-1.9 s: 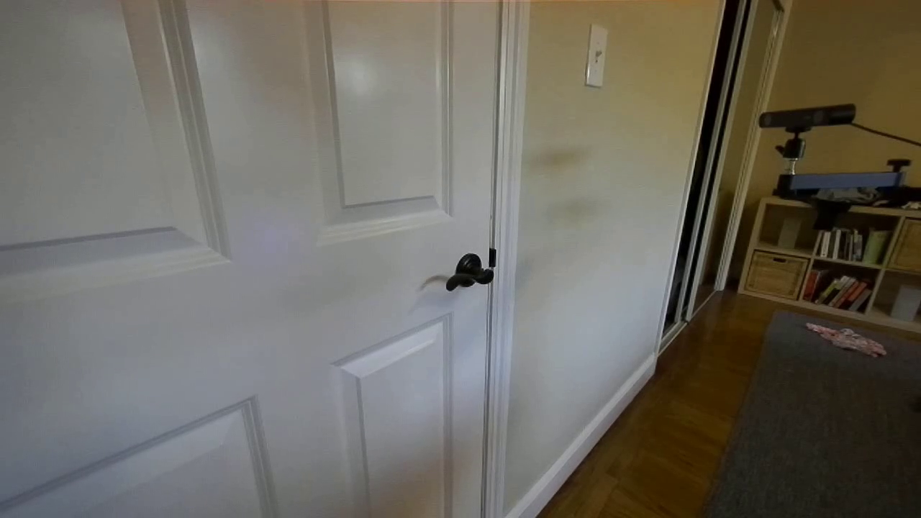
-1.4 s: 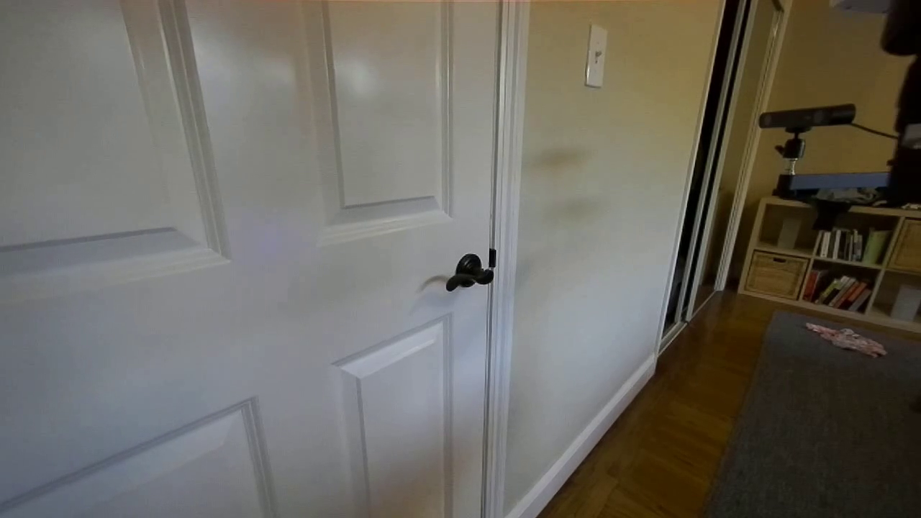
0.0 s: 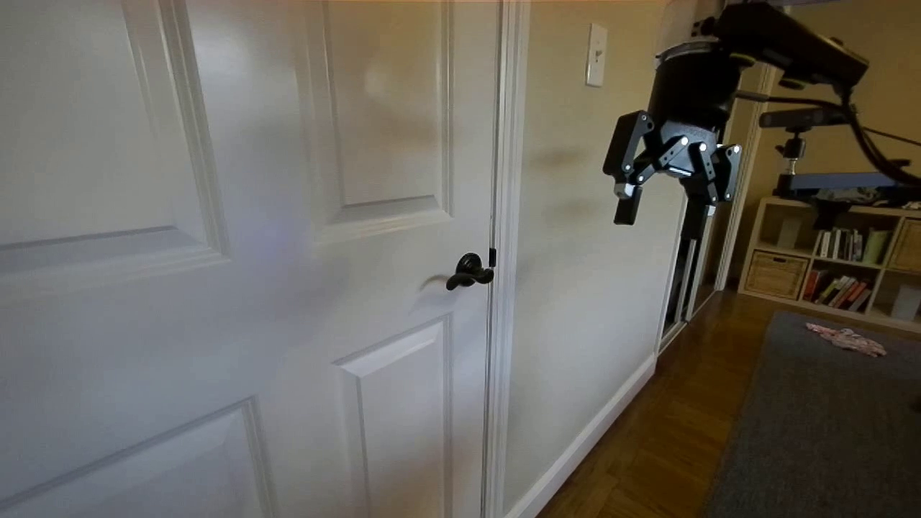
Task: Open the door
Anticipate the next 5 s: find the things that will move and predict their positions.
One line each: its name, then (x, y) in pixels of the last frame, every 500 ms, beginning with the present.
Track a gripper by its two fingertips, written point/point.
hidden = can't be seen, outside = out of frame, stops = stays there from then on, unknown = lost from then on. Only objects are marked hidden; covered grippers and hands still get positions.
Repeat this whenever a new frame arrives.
gripper: (686, 238)/(625, 225) (634, 254)/(571, 241) (610, 264)/(548, 251) (606, 265)/(545, 252) (578, 271)/(521, 256) (545, 288)/(493, 272) (512, 291)/(469, 271) (487, 290)/(453, 270) (478, 296)/(456, 283) (466, 295)/(456, 289) (460, 301)/(456, 299)

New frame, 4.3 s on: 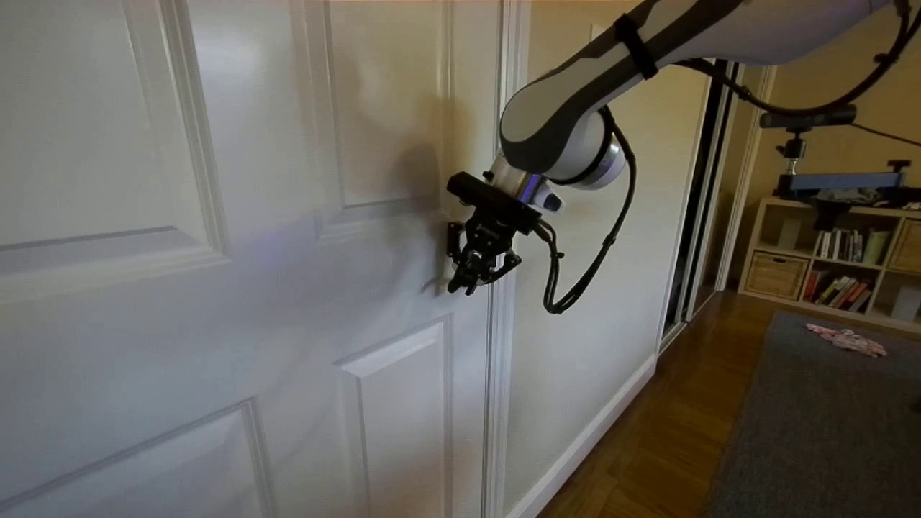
white panelled door: (247, 256) (247, 256) (248, 256) (252, 256) (262, 256) (271, 256) stops
gripper: (469, 293)/(456, 285) (460, 300)/(456, 298) (461, 305)/(457, 303) (469, 325)/(465, 322) (489, 337)/(485, 334) (517, 350)/(513, 348) (528, 342)/(502, 332) (508, 299)/(437, 270) (560, 265)/(483, 234) (601, 253)/(531, 234) (645, 243)/(575, 236)

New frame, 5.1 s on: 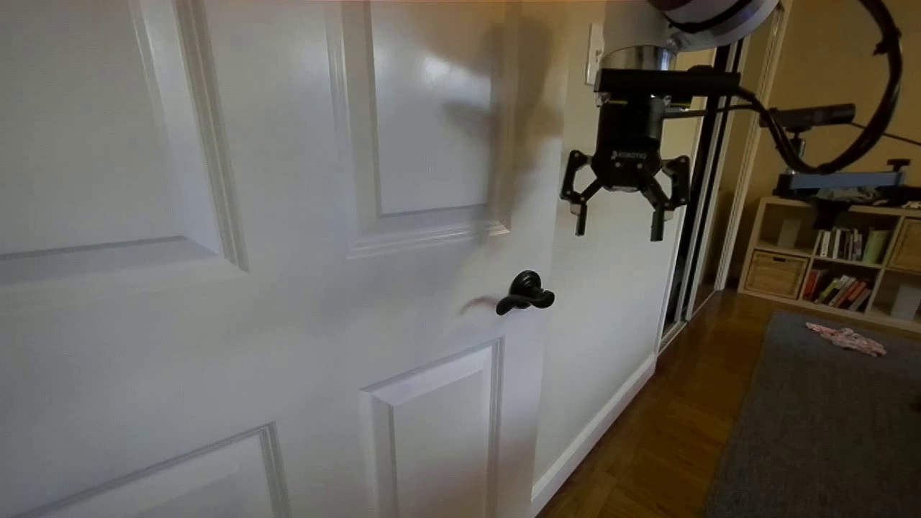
white panelled door: (276, 256) (276, 256) (276, 256) (276, 256) (273, 256) (271, 256) (276, 256) (285, 255) (298, 255) (311, 254) (322, 253)
gripper: (652, 242)/(583, 236) (666, 245)/(601, 241) (644, 252)/(588, 243) (615, 252)/(566, 238) (591, 245)/(546, 228) (565, 243)/(522, 221) (562, 248)/(520, 223) (583, 255)/(538, 231) (613, 261)/(563, 237) (640, 265)/(587, 244) (671, 263)/(614, 249)

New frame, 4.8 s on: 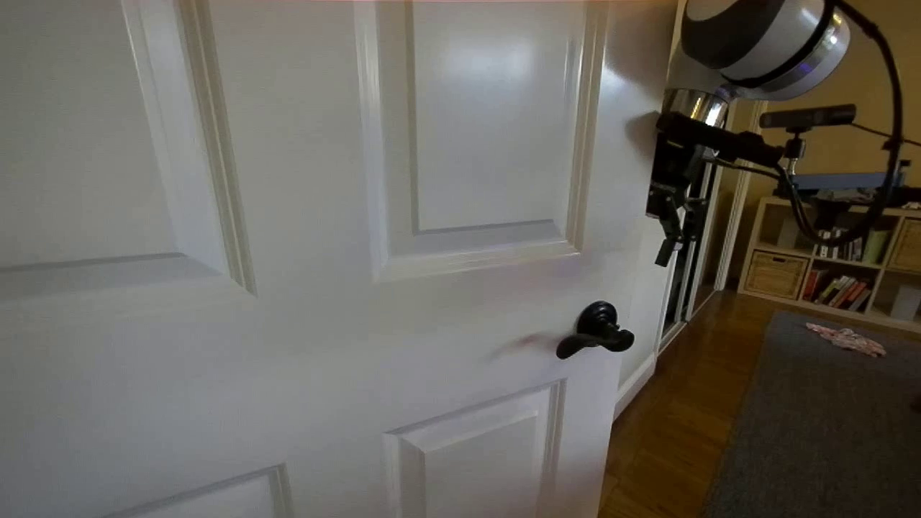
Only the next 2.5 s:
gripper: (658, 265)/(603, 247) (688, 253)/(630, 246) (708, 222)/(650, 226) (736, 219)/(679, 232) (750, 226)/(693, 233) (781, 232)/(724, 228)

